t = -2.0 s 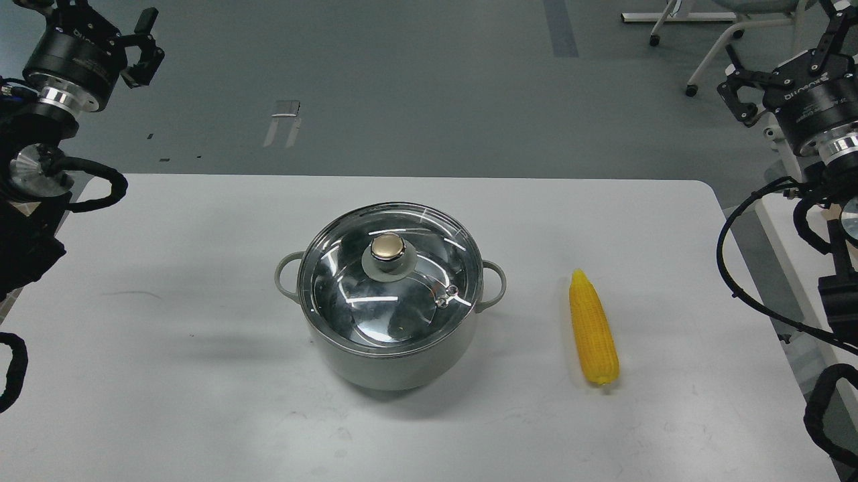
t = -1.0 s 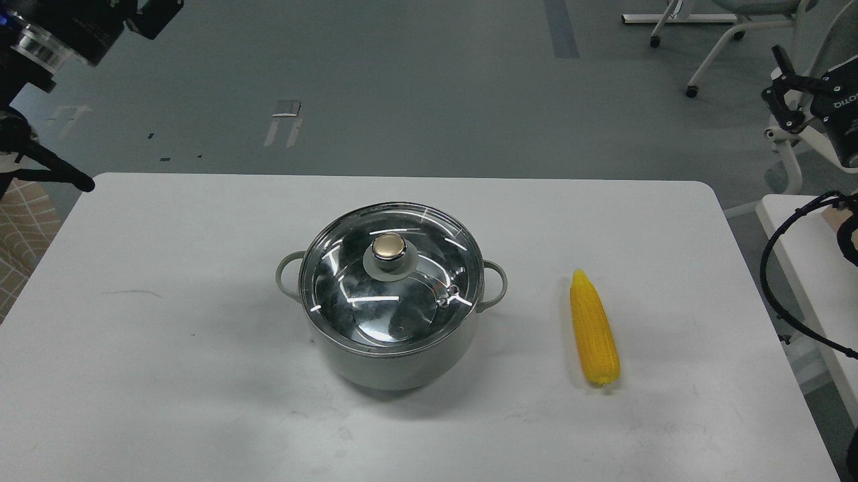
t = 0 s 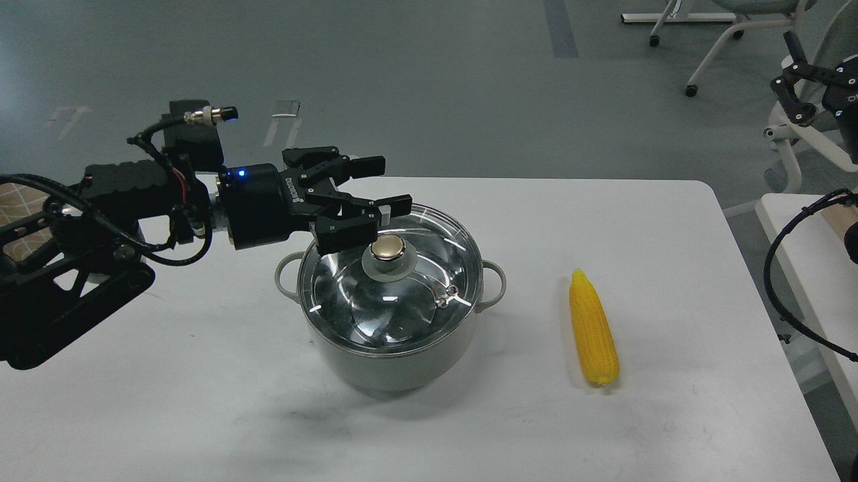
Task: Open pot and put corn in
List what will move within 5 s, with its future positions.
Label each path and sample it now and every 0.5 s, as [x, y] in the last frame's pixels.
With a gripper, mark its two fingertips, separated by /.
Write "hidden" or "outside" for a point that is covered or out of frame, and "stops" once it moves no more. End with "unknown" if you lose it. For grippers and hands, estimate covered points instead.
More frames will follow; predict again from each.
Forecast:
glass pot lid with brass knob: [390, 276] [390, 276] [390, 275] [316, 239] [224, 195] [142, 254] [160, 294] stops
robot's left gripper: [412, 205]/[388, 170] [407, 254]/[385, 216] [411, 258]/[393, 229] [405, 246]/[397, 232] [284, 158]/[273, 147] [126, 220]/[111, 216] [172, 266]/[151, 262] [172, 265]/[135, 260] [163, 262]/[144, 260] [167, 266]/[129, 263] [123, 149]/[91, 171]
robot's right gripper: outside/[800, 27] outside/[804, 27] outside/[801, 34] outside/[797, 37] outside/[798, 43] outside/[787, 52] outside/[788, 56] [854, 18]/[765, 72] outside/[770, 72] [851, 29]/[765, 84] [778, 37]/[729, 100]

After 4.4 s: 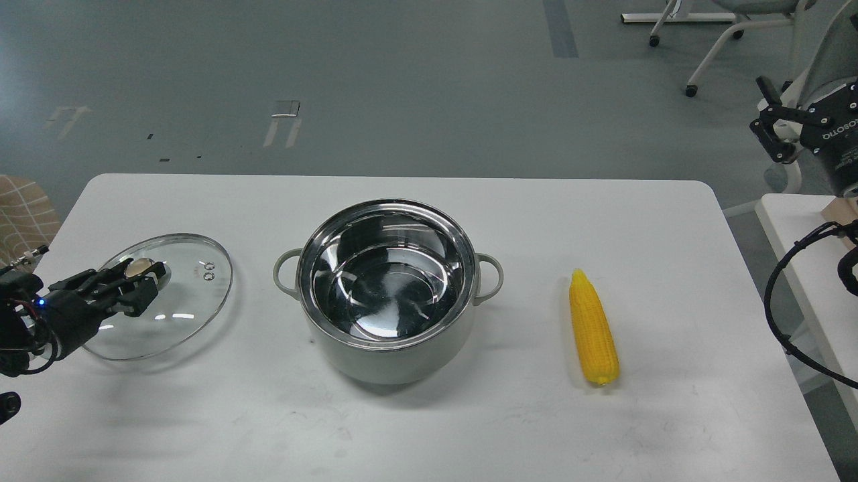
yellow corn cob: [594, 329] [594, 329] [594, 329] [594, 329] [594, 329] [592, 329] [574, 267] [427, 197] [424, 242] [411, 279] [408, 287]
robot's left gripper: [166, 266]/[129, 262] [144, 200]/[105, 212] outside/[93, 31] outside outside outside outside outside outside stops
robot's right gripper: [857, 20]/[769, 74] [798, 42]/[738, 103] [644, 111]/[673, 138] [571, 206]/[622, 200] [554, 293]/[602, 286] [566, 312]/[585, 308] [598, 248]/[598, 248] [402, 191]/[406, 190] [397, 238]/[416, 231] [384, 248]/[433, 231] [416, 87]/[465, 102]

